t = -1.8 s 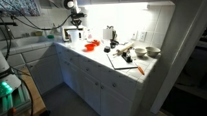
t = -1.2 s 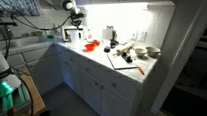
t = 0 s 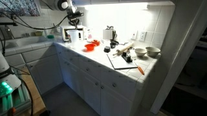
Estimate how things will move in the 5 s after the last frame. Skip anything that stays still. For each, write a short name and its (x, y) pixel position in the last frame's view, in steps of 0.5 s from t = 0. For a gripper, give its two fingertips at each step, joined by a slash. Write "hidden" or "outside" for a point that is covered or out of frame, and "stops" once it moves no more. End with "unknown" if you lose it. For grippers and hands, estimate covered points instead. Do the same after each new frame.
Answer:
small spoon: (76, 29) (76, 28) (76, 27) (75, 27) (76, 27) (77, 28) (78, 29) (81, 32) (85, 39) (89, 41) (92, 44)
gripper: (76, 29)/(76, 30) (75, 29)/(75, 30) (75, 28)/(74, 29) (74, 27)/(74, 28) (75, 28)/(75, 28) (76, 29)/(76, 29) (78, 29)/(78, 29) (82, 32)/(81, 32) (85, 39)/(84, 39) (89, 43)/(89, 43) (93, 45)/(92, 45)

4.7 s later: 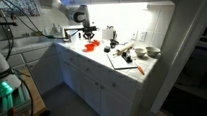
small spoon: (90, 42) (92, 44) (93, 46) (93, 46) (93, 47) (92, 47) (92, 47) (92, 46) (92, 46) (92, 45) (91, 43)
gripper: (91, 43)/(90, 44) (93, 46)/(93, 46) (94, 48)/(94, 48) (94, 49)/(93, 49) (94, 49)/(93, 49) (93, 49)/(93, 50) (93, 49)/(92, 50) (93, 49)/(92, 49) (92, 48)/(92, 48) (93, 47)/(92, 47) (92, 44)/(92, 44)

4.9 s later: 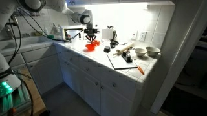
small spoon: (92, 43) (90, 38) (88, 34) (86, 30) (84, 27) (80, 26) (76, 27) (75, 29) (75, 28) stops
gripper: (93, 45)/(92, 45) (91, 40)/(90, 40) (89, 35)/(88, 35) (87, 31)/(86, 32) (84, 29)/(83, 29) (80, 27)/(79, 27) (76, 29)/(75, 29) (75, 30)/(75, 30) (75, 30)/(75, 30) (75, 29)/(74, 29) (74, 28)/(74, 28)

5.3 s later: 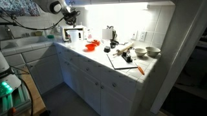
small spoon: (75, 26) (75, 26) (74, 26) (74, 28) (74, 29) (75, 29) (75, 29) (78, 30) (82, 31) (85, 35) (89, 39)
gripper: (74, 28)/(74, 28) (75, 26)/(74, 27) (74, 28)/(73, 28) (74, 29)/(74, 30) (74, 30)/(74, 30) (75, 30)/(74, 30) (75, 30)/(75, 30) (77, 30)/(77, 30) (82, 32)/(82, 32) (86, 37)/(85, 37) (90, 41)/(89, 41)

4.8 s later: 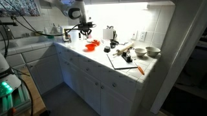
small spoon: (88, 37) (90, 41) (93, 44) (93, 46) stops
gripper: (88, 39)/(88, 39) (92, 43)/(91, 43) (94, 45)/(93, 45) (94, 48)/(93, 48) stops

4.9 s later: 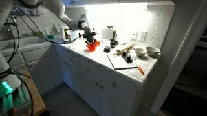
small spoon: (93, 46) (91, 46) (91, 46) (90, 46) (91, 44) (90, 42) (89, 39) (87, 35) (86, 31) (84, 28) (81, 26)
gripper: (93, 49)/(93, 49) (93, 49)/(92, 49) (92, 49)/(91, 49) (92, 49)/(91, 49) (92, 47)/(91, 47) (92, 45)/(91, 45) (89, 41)/(89, 41) (88, 38)/(87, 38) (87, 33)/(86, 33) (85, 30)/(84, 30) (81, 27)/(80, 27)

